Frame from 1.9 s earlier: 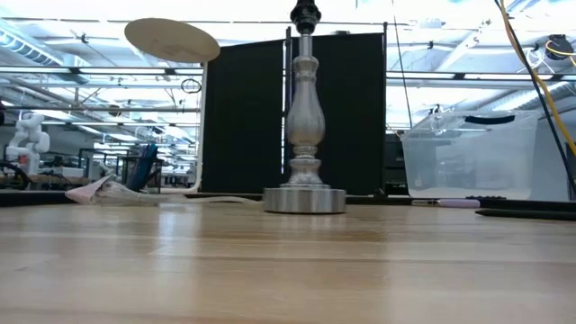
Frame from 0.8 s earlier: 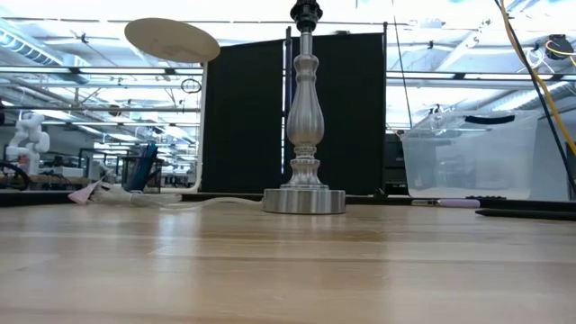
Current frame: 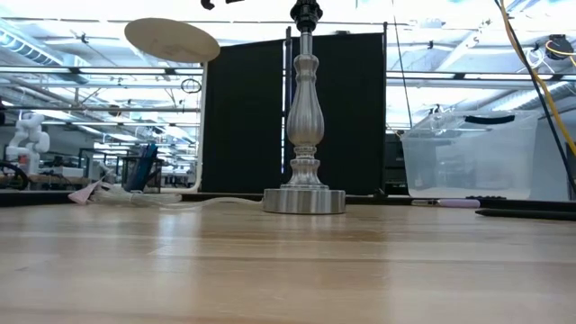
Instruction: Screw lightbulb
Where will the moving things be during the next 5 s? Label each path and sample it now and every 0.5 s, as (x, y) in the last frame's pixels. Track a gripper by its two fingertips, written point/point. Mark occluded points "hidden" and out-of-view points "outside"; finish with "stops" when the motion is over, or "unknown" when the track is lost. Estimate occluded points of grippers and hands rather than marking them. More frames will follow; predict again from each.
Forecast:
silver metal lamp: (305, 121) (305, 121) (303, 121) (314, 122) (317, 122) (315, 122) (313, 121) (306, 120) (314, 119) stops
white bundled power cord with tag: (146, 196) (146, 196) (146, 196) (154, 196) (157, 195) (155, 195) (154, 195) (148, 196) (155, 195) (157, 195) (153, 197)
robot's left gripper: outside outside (271, 3)/(272, 2) (272, 30)/(274, 29) (292, 69)/(302, 63) (307, 54)/(321, 42) (310, 54)/(319, 48) (314, 46)/(318, 43) (323, 43)/(325, 40) (323, 34)/(321, 29) (323, 41)/(322, 36)

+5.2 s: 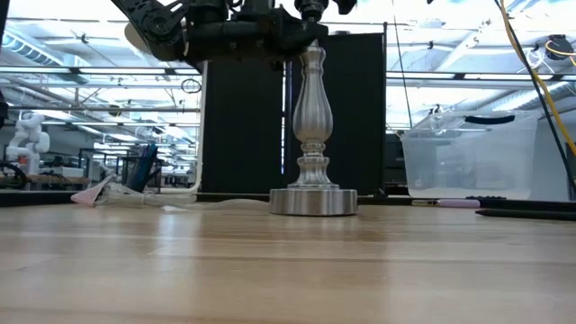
robot's left gripper: (323, 48)/(324, 43) (319, 61)/(322, 57) (317, 64)/(320, 61) (317, 65)/(320, 61) (323, 54)/(324, 50) (318, 38)/(316, 33) (321, 46)/(320, 41) (322, 60)/(323, 55) (320, 64)/(322, 61) (320, 64)/(322, 60) (323, 57)/(324, 53)
robot's right gripper: outside outside outside/(305, 2) outside outside outside outside outside outside outside outside

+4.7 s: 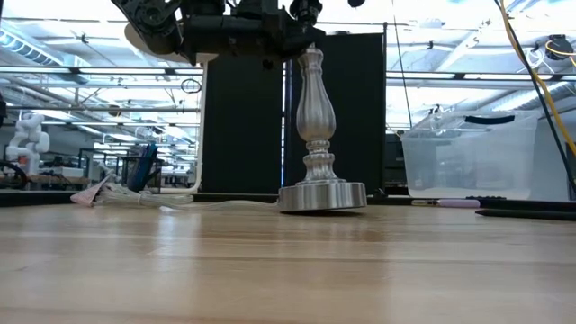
robot's left gripper: (321, 63)/(323, 59) (323, 50)/(323, 46) (321, 36)/(319, 30) (323, 43)/(321, 38) (325, 52)/(324, 47) (324, 58)/(325, 54) (323, 60)/(325, 56) (324, 58)/(325, 54) (324, 48)/(323, 43) stops

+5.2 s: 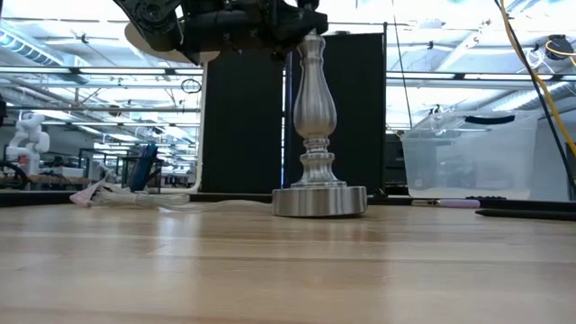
robot's left gripper: (325, 53)/(324, 49) (323, 63)/(325, 60) (322, 64)/(324, 61) (323, 64)/(325, 60) (325, 55)/(325, 51) (325, 42)/(324, 37) (325, 42)/(323, 37) (325, 45)/(324, 39) (326, 52)/(325, 47) (323, 64)/(325, 61) (325, 60)/(325, 56)

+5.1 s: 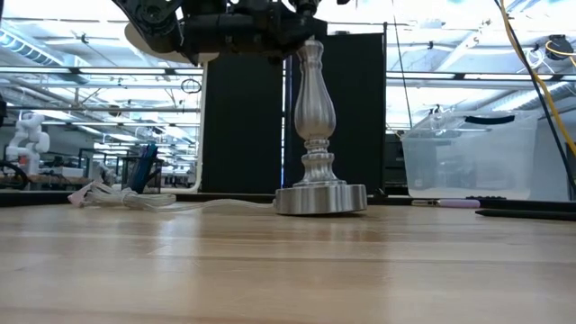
robot's left gripper: (325, 56)/(326, 52) (326, 46)/(325, 42) (327, 44)/(326, 40) (327, 46)/(326, 41) (327, 48)/(327, 44) (327, 49)/(327, 45) (328, 44)/(326, 40) (328, 44)/(327, 39) (328, 44)/(326, 40) (327, 46)/(326, 41) (328, 53)/(328, 49)

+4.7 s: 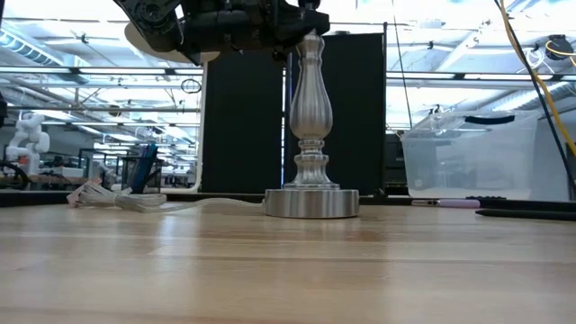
robot's left gripper: (328, 48)/(327, 44) (327, 56)/(328, 52) (327, 59)/(327, 55) (326, 59)/(327, 55) (326, 59)/(327, 55) (327, 53)/(327, 49) (329, 50)/(328, 45) (329, 47)/(329, 43) (328, 50)/(327, 46) (327, 53)/(327, 49) (327, 57)/(327, 53)

